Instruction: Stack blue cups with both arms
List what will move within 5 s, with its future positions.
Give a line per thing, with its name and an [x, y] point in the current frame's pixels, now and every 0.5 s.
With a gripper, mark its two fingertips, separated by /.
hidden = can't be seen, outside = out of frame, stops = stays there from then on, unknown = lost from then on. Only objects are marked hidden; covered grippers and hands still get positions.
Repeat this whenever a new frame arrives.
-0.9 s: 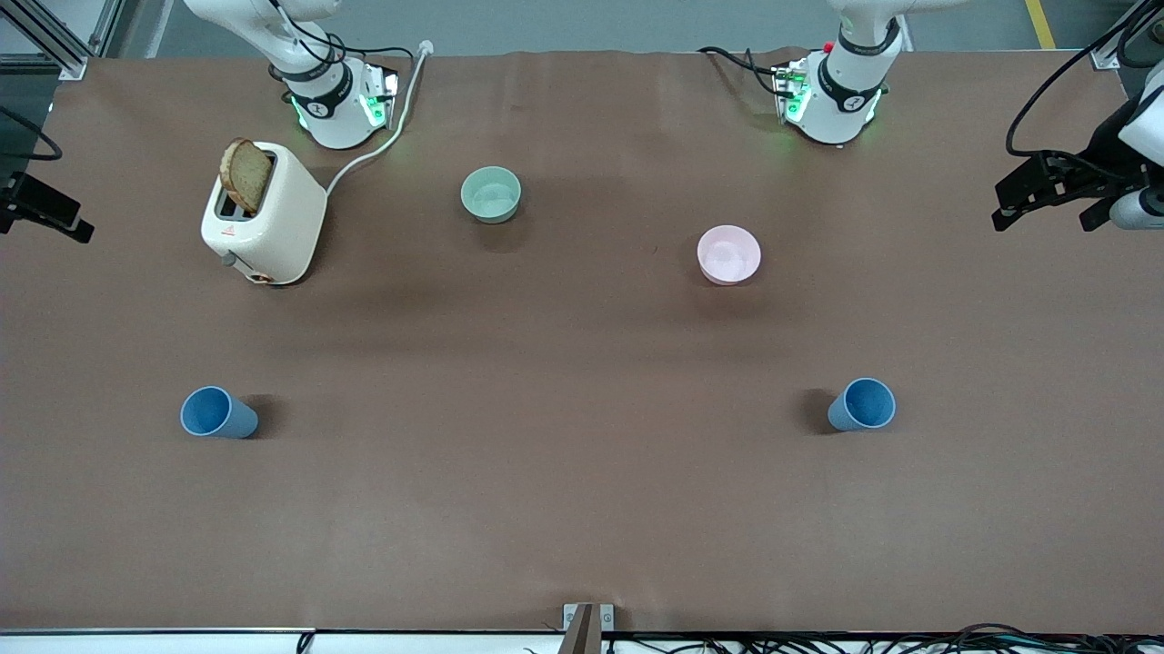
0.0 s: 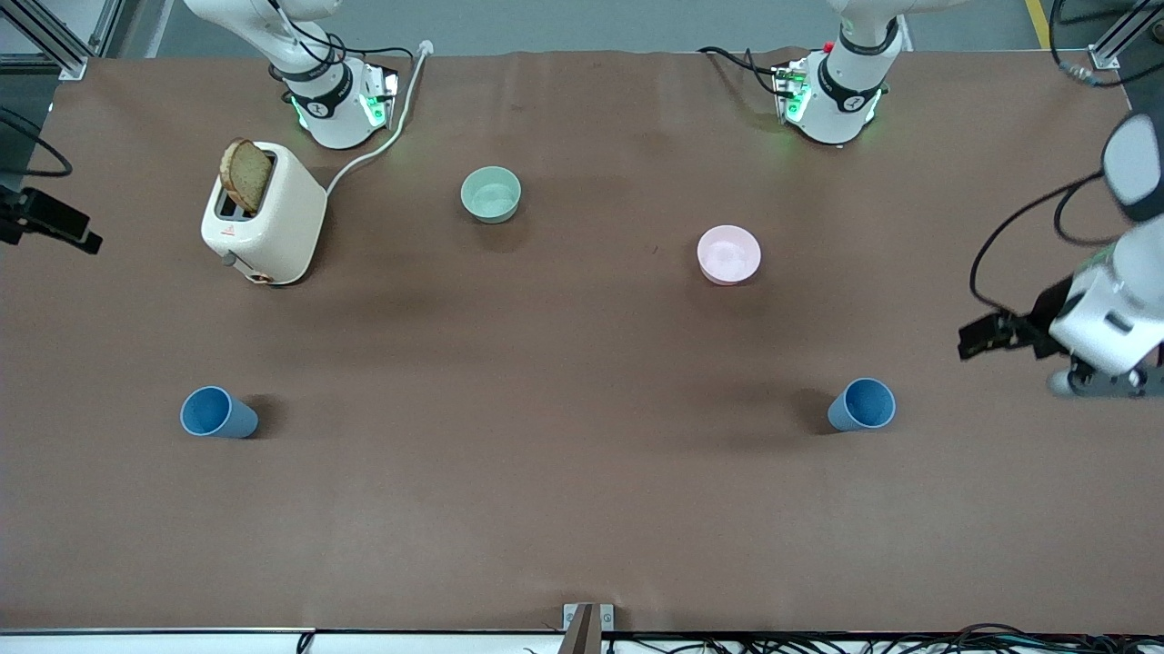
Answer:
blue cup: [220, 412] [220, 412] [220, 412] [220, 412] [218, 412] [197, 411] [195, 403] [312, 375] [413, 359] [514, 342] [576, 331]
blue cup: [862, 405] [862, 405] [862, 405] [861, 406] [836, 406] [689, 360] [589, 343] [580, 347] stops
robot's left gripper: [964, 354]/[1033, 353] [901, 413]/[956, 411] [879, 406]/[908, 405] [885, 404]/[891, 404] [868, 408]/[871, 408] [708, 352]/[710, 352] [608, 334]/[611, 333] [594, 339]/[604, 336] [624, 372]/[669, 354] [870, 374]/[934, 359] [953, 327]/[1022, 312]
robot's right gripper: [23, 237]/[95, 246] [76, 363]/[141, 363] [133, 409]/[187, 406] [167, 409]/[208, 408] [198, 415]/[201, 415] [173, 414]/[176, 414] [167, 402]/[170, 402] [292, 368]/[295, 368] [446, 310]/[449, 311] [547, 326]/[549, 326] [550, 328]/[553, 329]

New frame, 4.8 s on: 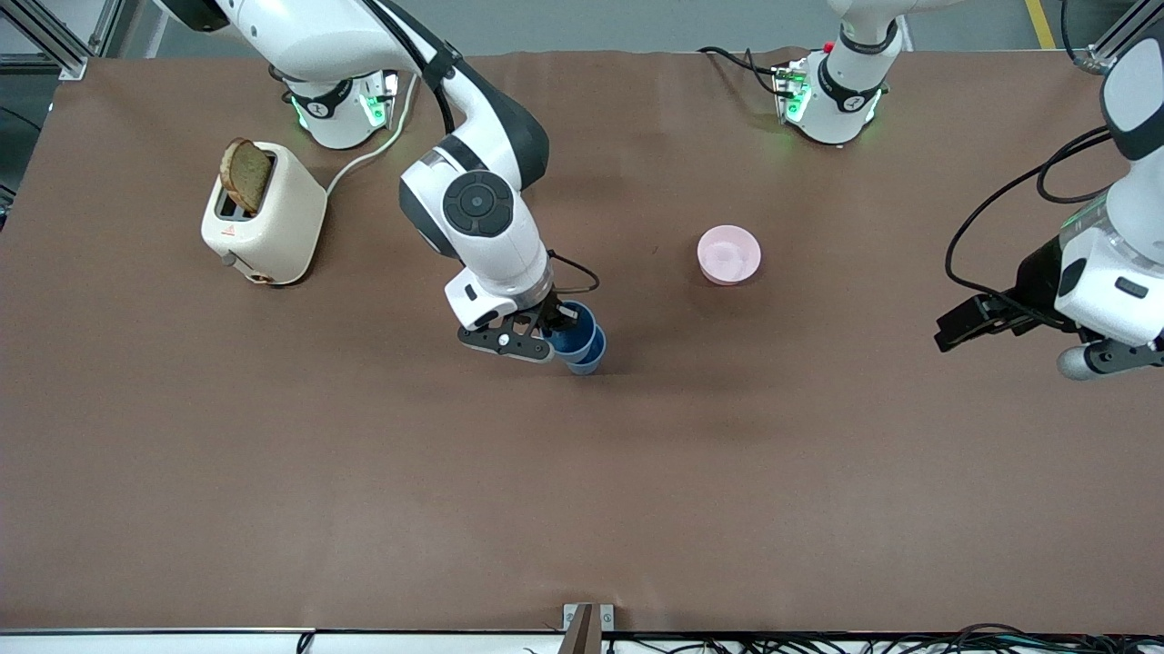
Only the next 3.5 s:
robot's left gripper: [941, 345]/[1008, 330] [985, 267]/[1063, 254] [1009, 214]/[1090, 208] [982, 197]/[1062, 195] stops
robot's right gripper: [546, 330]/[549, 331] [555, 325]/[557, 325] [561, 320]/[564, 321] [565, 323]/[569, 324] [550, 324]/[586, 330] [397, 326]/[457, 347] [93, 291]/[167, 313] [23, 253]/[96, 268]

